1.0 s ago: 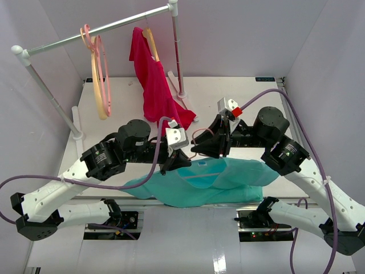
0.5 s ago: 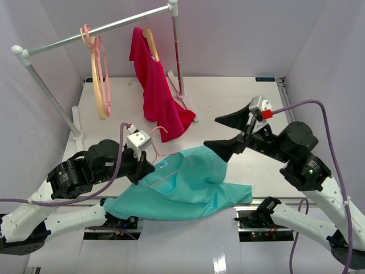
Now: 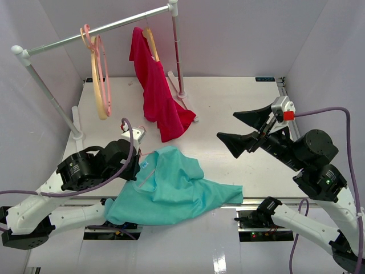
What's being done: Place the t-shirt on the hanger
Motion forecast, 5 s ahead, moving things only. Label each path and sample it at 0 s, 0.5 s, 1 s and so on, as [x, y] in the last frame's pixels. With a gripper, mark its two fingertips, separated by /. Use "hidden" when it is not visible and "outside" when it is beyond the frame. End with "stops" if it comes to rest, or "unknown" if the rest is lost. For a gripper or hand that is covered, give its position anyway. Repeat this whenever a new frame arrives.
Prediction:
teal t-shirt: [169, 192] [168, 172] [163, 158] [153, 144] [146, 123] [140, 115] [136, 111] [134, 107] [134, 107] [131, 104] [132, 103]
thin pink hanger: [145, 170] [137, 156] hidden hidden [125, 73] [118, 65] [119, 67] [116, 67] [114, 66] [115, 63] [119, 62]
robot's left gripper: [139, 168]/[139, 168] [135, 139]/[135, 139] [134, 119]/[134, 119] [128, 86]/[128, 86] [122, 67]/[122, 67] [117, 58]/[117, 58] [119, 63]/[119, 63] [115, 66]/[115, 66] [115, 66]/[115, 66] [121, 62]/[121, 62] [127, 62]/[134, 61]
robot's right gripper: [217, 132]/[233, 113] [226, 133]/[243, 114] [230, 133]/[248, 115] [227, 136]/[245, 118] [226, 138]/[243, 120] [220, 138]/[237, 122] [222, 146]/[238, 131] [226, 148]/[242, 133] [224, 142]/[241, 127] [228, 135]/[246, 121] [229, 136]/[247, 122]

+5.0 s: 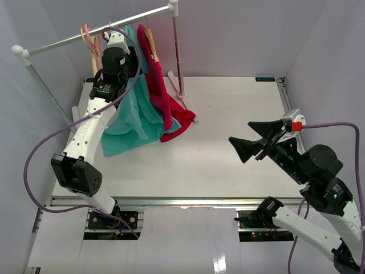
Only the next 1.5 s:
robot's left gripper: [127, 63]/[137, 62] [121, 71]/[142, 70] [151, 98]/[165, 106] [192, 127]/[203, 140]
robot's right gripper: [229, 136]/[248, 122] [230, 140]/[247, 126] [228, 146]/[245, 135] [230, 145]/[248, 137]

